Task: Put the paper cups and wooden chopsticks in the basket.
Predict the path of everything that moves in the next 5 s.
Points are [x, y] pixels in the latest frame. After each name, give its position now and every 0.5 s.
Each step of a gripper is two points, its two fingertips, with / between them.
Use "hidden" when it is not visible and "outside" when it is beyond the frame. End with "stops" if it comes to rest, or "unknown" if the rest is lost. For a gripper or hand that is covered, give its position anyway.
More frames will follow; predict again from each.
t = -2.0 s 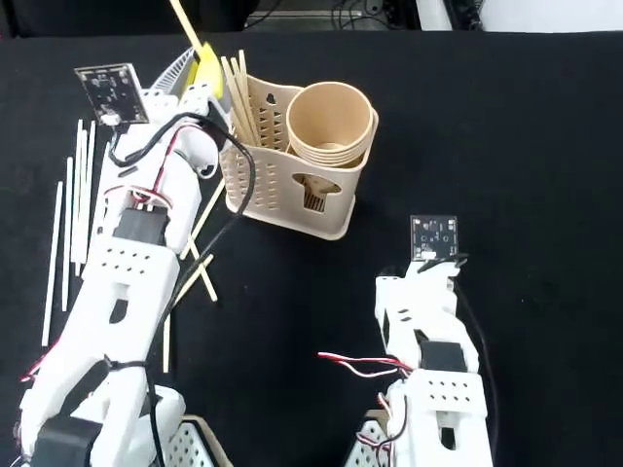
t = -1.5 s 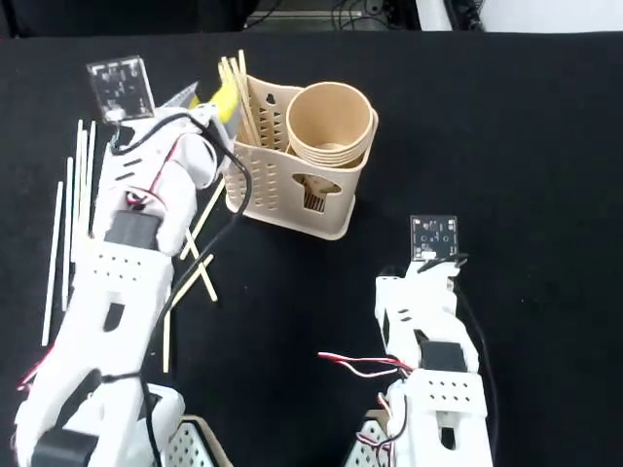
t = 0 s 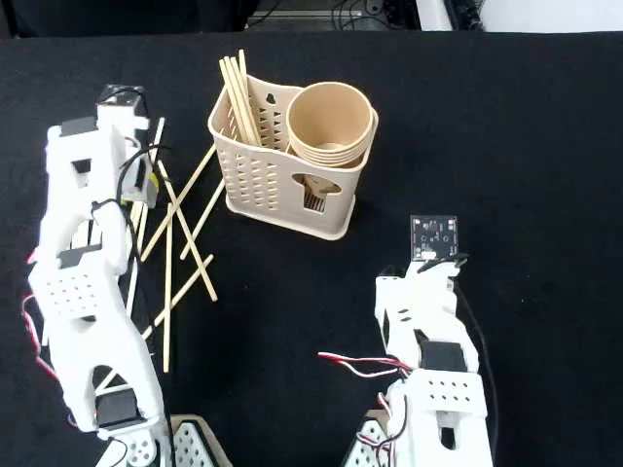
wooden chopstick: [167, 288] [167, 288] [195, 279] [197, 278] stops
wooden chopstick: [136, 255] [128, 277] [195, 340] stops
wooden chopstick: [144, 190] [134, 193] [134, 196] [133, 197] [132, 200] [130, 204] [130, 206] [129, 206] [117, 197] [99, 180] [93, 161]
wooden chopstick: [130, 222] [125, 220] [123, 220] [123, 220] [120, 224] [118, 229] [116, 232] [116, 232] [109, 217] [95, 193] [90, 171]
left gripper: [125, 199]/[154, 199] [131, 197]/[140, 197] [127, 167]/[145, 165] [117, 196]/[155, 193] [116, 199]/[149, 198] [118, 193]/[138, 193] [118, 198]/[138, 197] [120, 207]/[144, 206] [115, 184]/[126, 183] [94, 149]/[106, 147] [83, 130]/[96, 127]

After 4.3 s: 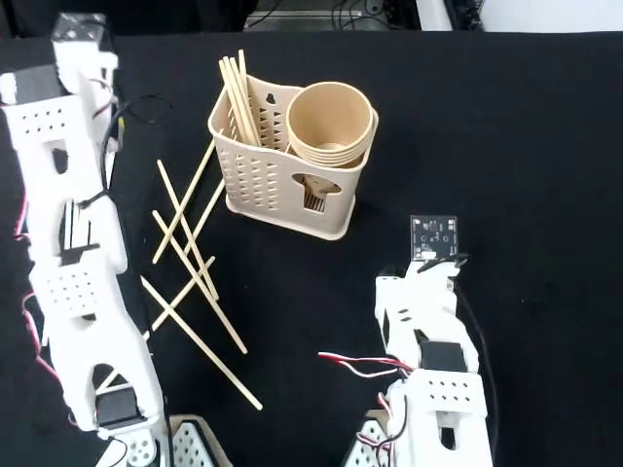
wooden chopstick: [101, 185] [95, 173] [90, 131] [143, 51] [182, 53] [224, 106] [244, 132] stops
wooden chopstick: [97, 199] [91, 183] [90, 145] [144, 60] [183, 60] [220, 114] [240, 135] stops
wooden chopstick: [77, 191] [77, 191] hidden hidden [77, 191] [77, 191] [77, 191] [77, 191] [80, 191] [92, 189] [86, 173]
wooden chopstick: [81, 202] [81, 202] hidden hidden [81, 202] [81, 202] [81, 202] [81, 202] [84, 202] [93, 200] [88, 190]
left gripper: [100, 156]/[111, 154] [86, 139]/[98, 136] [82, 113]/[99, 111] [128, 43]/[155, 38] [166, 35]/[187, 30] [193, 71]/[224, 69] [147, 117]/[190, 109] [82, 181]/[121, 178] [71, 212]/[101, 211] [87, 205]/[99, 203] [81, 193]/[93, 191]

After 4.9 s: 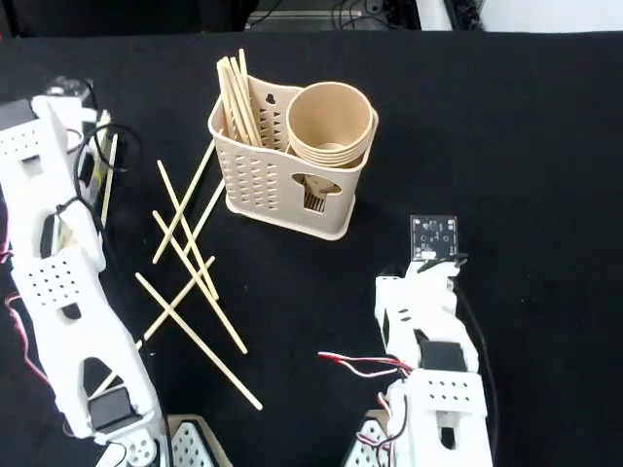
wooden chopstick: [86, 182] [87, 135] [71, 94] [65, 74] [174, 67] [223, 103] [245, 139] stops
wooden chopstick: [86, 195] [96, 173] [128, 213] [148, 242] hidden hidden hidden hidden hidden [150, 238] [150, 228]
wooden chopstick: [92, 190] [113, 185] [136, 181] [141, 180] [141, 180] hidden hidden hidden hidden [139, 175] [133, 162]
wooden chopstick: [92, 216] [96, 221] [97, 229] hidden [96, 232] hidden hidden hidden hidden [96, 232] [96, 232]
left gripper: [82, 199]/[93, 197] [77, 166]/[90, 164] [61, 126]/[76, 123] [67, 88]/[85, 79] [170, 66]/[185, 60] [194, 90]/[223, 86] [189, 124]/[231, 119] [169, 148]/[202, 144] [149, 172]/[173, 170] [136, 180]/[154, 178] [133, 164]/[148, 160]

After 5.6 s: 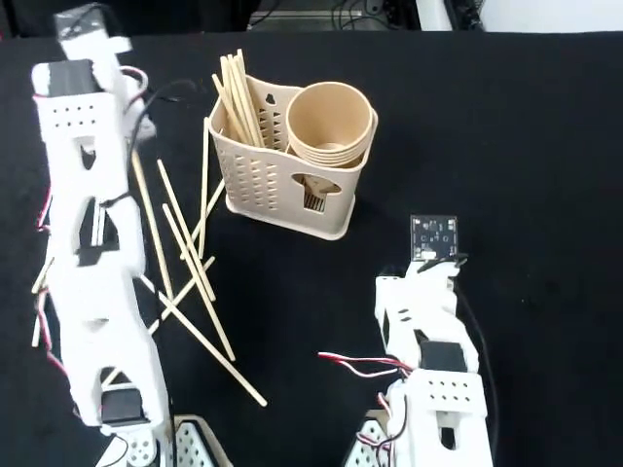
wooden chopstick: [151, 216] [140, 216] [112, 140] [81, 80] [143, 90] [206, 101] [246, 111] [254, 119] [259, 125] stops
wooden chopstick: [127, 146] [111, 122] [65, 77] [21, 48] [105, 67] [188, 86] [239, 105] [244, 125] [246, 136] stops
left gripper: [128, 144]/[141, 139] [107, 116]/[123, 109] [62, 80]/[74, 74] [17, 38]/[18, 33] [99, 59]/[111, 55] [182, 80]/[203, 76] [205, 127]/[233, 123] [138, 213]/[168, 208] [108, 274]/[140, 267] [114, 273]/[138, 266] [111, 254]/[123, 251]

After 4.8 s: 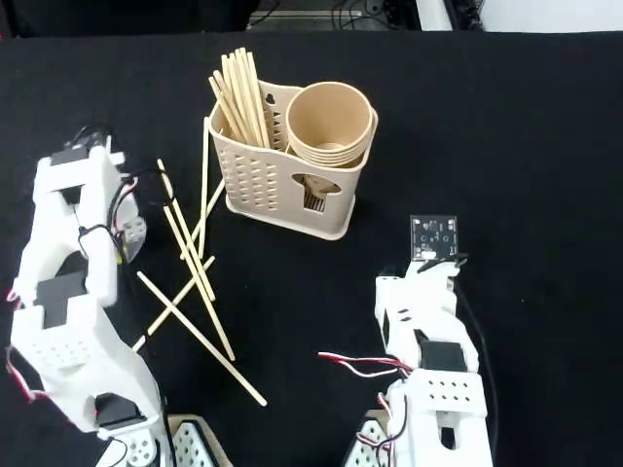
wooden chopstick: [103, 209] [100, 208] [98, 208] [96, 202] [100, 177] [104, 151] [79, 82] [173, 61] [197, 67] [213, 96] [232, 132]
left gripper: [114, 263]/[127, 259] [107, 242]/[119, 239] [99, 221]/[111, 219] [94, 199]/[106, 198] [97, 174]/[110, 171] [99, 148]/[113, 145] [78, 85]/[93, 80] [165, 55]/[178, 50] [197, 74]/[213, 70] [151, 135]/[174, 132] [90, 205]/[121, 203]

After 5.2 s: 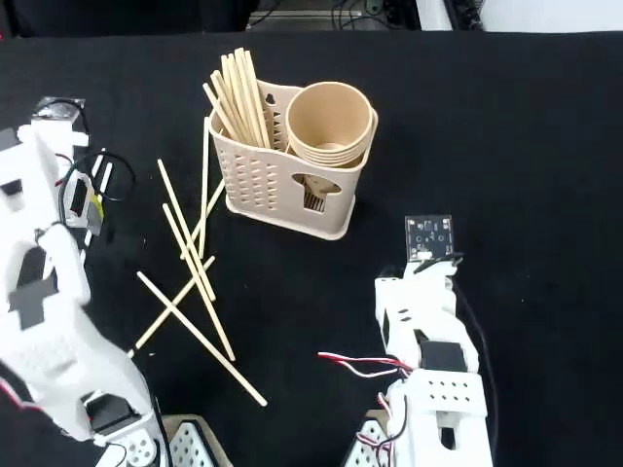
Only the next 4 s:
wooden chopstick: [89, 237] [88, 238] [88, 238] [103, 211] [109, 125] [165, 60] [222, 99] [236, 137] [239, 147]
left gripper: [66, 233]/[99, 232] [78, 229]/[100, 227] [90, 224]/[101, 222] [99, 206]/[114, 204] [104, 127]/[123, 120] [155, 52]/[172, 46] [200, 61]/[225, 59] [161, 120]/[196, 118] [85, 187]/[121, 184]

